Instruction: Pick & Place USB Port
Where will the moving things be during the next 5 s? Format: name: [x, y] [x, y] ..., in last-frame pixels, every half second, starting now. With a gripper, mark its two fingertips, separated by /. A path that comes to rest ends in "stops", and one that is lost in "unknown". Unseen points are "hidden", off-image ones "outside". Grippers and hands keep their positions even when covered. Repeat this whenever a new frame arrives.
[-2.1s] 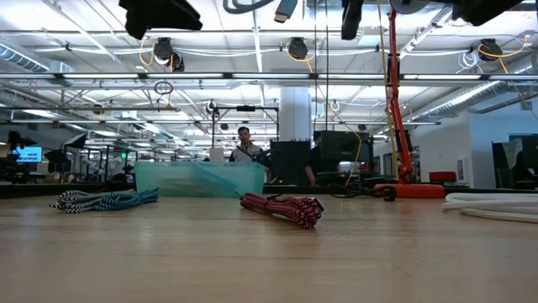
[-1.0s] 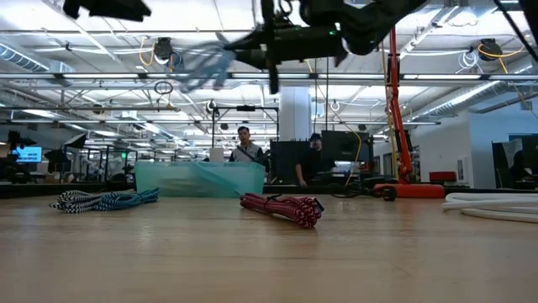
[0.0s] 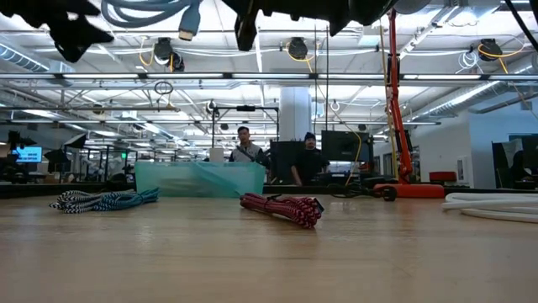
light blue coiled cable: [151, 5] hidden hidden hidden hidden [159, 6] [167, 4] [175, 22] [186, 58] [201, 95] [216, 131]
robot's left gripper: [114, 38]/[101, 14] [121, 2]/outside outside outside outside outside outside [160, 17]/[160, 13] [181, 57]/[181, 54] [210, 90]/[210, 87] [211, 121]/[212, 119]

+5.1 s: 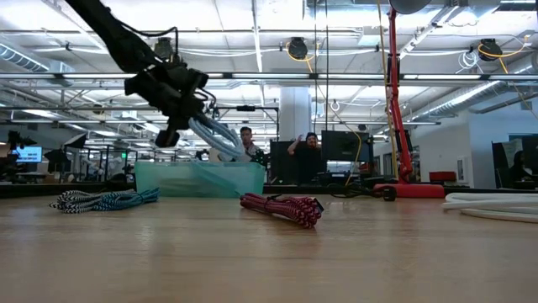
light blue coiled cable: [219, 139] [230, 138] [229, 157] [228, 162] [228, 167] [227, 171] [225, 173] stops
robot's left gripper: [210, 130]/[211, 128] [223, 128]/[224, 125] [223, 147]/[224, 145] [222, 158]/[225, 155] [216, 165]/[225, 153] [181, 144]/[192, 136] [174, 153]/[175, 153] [188, 159]/[188, 159] [197, 161]/[197, 161] [180, 148]/[180, 148] [159, 60]/[159, 60]

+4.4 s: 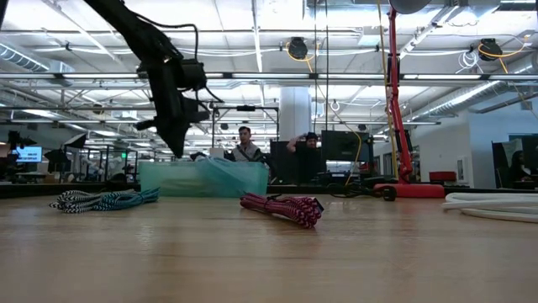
black-and-white braided cable: [91, 201] [91, 201] [91, 201] [91, 201] [91, 201] [91, 201] [91, 201] [91, 201] [79, 200] [60, 141] [50, 90]
blue braided cable: [125, 199] [125, 199] [125, 199] [125, 199] [125, 199] [125, 199] [125, 199] [126, 199] [136, 199] [142, 199] [142, 199]
robot's left gripper: [182, 156]/[182, 156] [171, 77]/[171, 77] [114, 40]/[114, 39] [108, 67]/[108, 66] [109, 118]/[109, 118] [120, 128]/[122, 121] [90, 162]/[103, 157] [86, 185]/[101, 181] [83, 207]/[92, 207] [69, 157]/[69, 156] outside

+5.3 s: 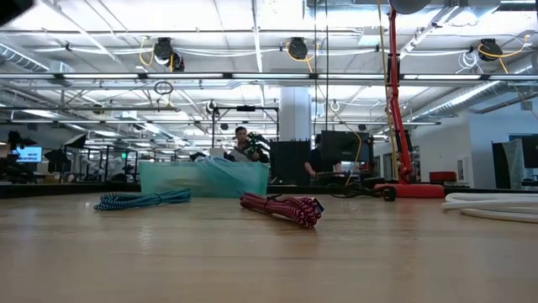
red braided cable: [282, 209] [282, 209] [282, 209] [282, 209] [282, 209] [282, 209] [282, 209] [282, 209] [282, 209] [274, 209] [250, 119]
robot's left gripper: outside outside outside outside outside outside outside [71, 7]/outside [68, 18]/outside [67, 18]/outside [76, 14]/outside
robot's right gripper: outside outside outside outside outside outside [276, 53]/[288, 69] [284, 165]/[301, 181] [262, 180]/[284, 196] [259, 237]/[282, 243] [230, 210]/[233, 211]

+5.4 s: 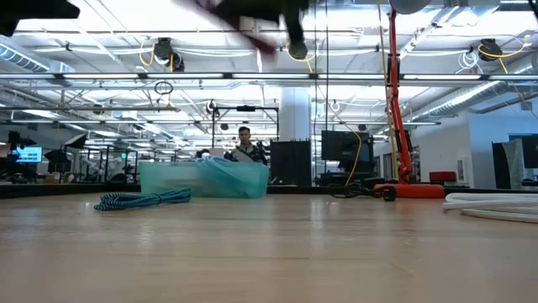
red braided cable: [227, 20] hidden hidden hidden hidden hidden hidden [74, 12] hidden hidden hidden
robot's left gripper: [78, 10]/outside [126, 29]/[131, 19] outside outside outside outside outside [99, 20]/[101, 15] outside outside outside
robot's right gripper: [208, 15]/[209, 16] outside outside outside outside outside outside outside outside outside outside

